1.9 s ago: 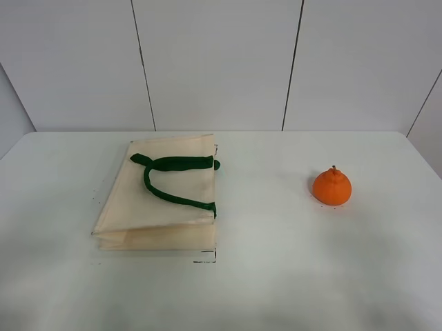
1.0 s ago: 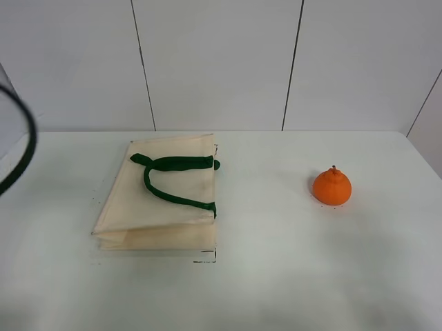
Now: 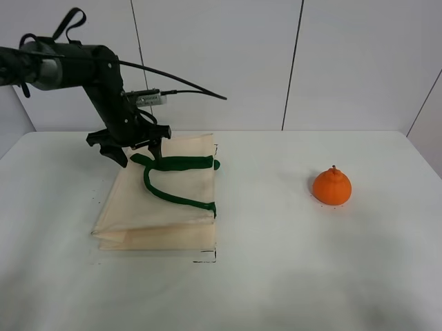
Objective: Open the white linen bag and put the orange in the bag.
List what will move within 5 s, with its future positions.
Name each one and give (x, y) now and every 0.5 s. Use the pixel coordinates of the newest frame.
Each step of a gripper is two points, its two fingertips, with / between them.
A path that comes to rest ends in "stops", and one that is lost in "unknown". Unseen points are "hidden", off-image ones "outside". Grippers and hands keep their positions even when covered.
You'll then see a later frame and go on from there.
white linen bag with green handles: (160, 194) (160, 194) (160, 194) (158, 190) (157, 183) stops
orange: (332, 187) (332, 187) (332, 187) (332, 187) (332, 187) (332, 187) (333, 187) (333, 187) (328, 169) (309, 140) (216, 141)
left gripper: (125, 167)/(159, 161) (133, 174)/(155, 170) (142, 181)/(152, 178) (133, 133)/(141, 131) (118, 67)/(128, 68) (115, 62)/(125, 62) (115, 60)/(126, 60) (115, 57)/(126, 57) stops
right gripper: outside outside outside outside outside outside outside (309, 190)/(351, 183) (311, 169)/(345, 163) (302, 137)/(324, 131) (209, 139)/(231, 133)

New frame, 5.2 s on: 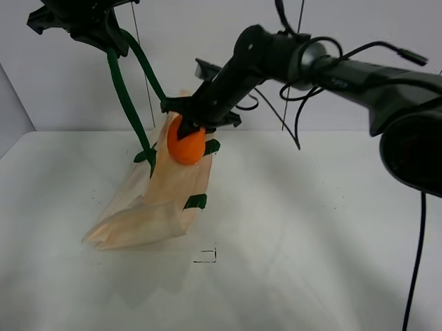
white linen bag with green handles: (158, 180) (161, 184) (159, 185) (158, 185) (158, 185) (158, 185) (158, 185) (158, 187) (158, 192) (158, 196) (158, 198)
orange: (186, 141) (171, 180) (155, 190) (151, 190) (151, 190) (151, 190) (151, 190) (151, 190) hidden hidden hidden
left gripper: (115, 56)/(126, 56) (115, 57)/(126, 57) (115, 57)/(126, 57) (115, 57)/(126, 57) (115, 57)/(126, 57) (115, 57)/(126, 57) (115, 57)/(126, 57) (120, 67)/(134, 67) (134, 95)/(154, 92) (148, 123)/(175, 118) (134, 135)/(164, 130)
right gripper: (180, 139)/(202, 133) (166, 158)/(202, 156) (208, 159)/(247, 150) (265, 150)/(304, 143) (320, 141)/(360, 139) (369, 188)/(406, 187) (423, 251)/(441, 251) outside outside outside outside

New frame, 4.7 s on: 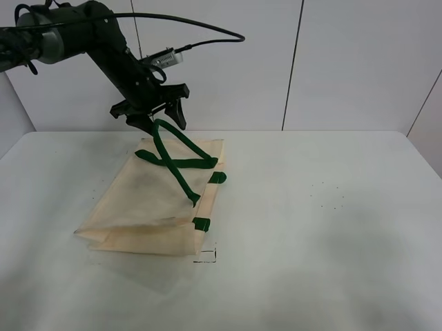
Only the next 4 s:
left gripper: (154, 135)/(184, 130) (119, 135)/(149, 131) (81, 136)/(112, 133) (52, 159)/(88, 156) (24, 217)/(51, 214) (0, 284)/(10, 280) outside outside outside

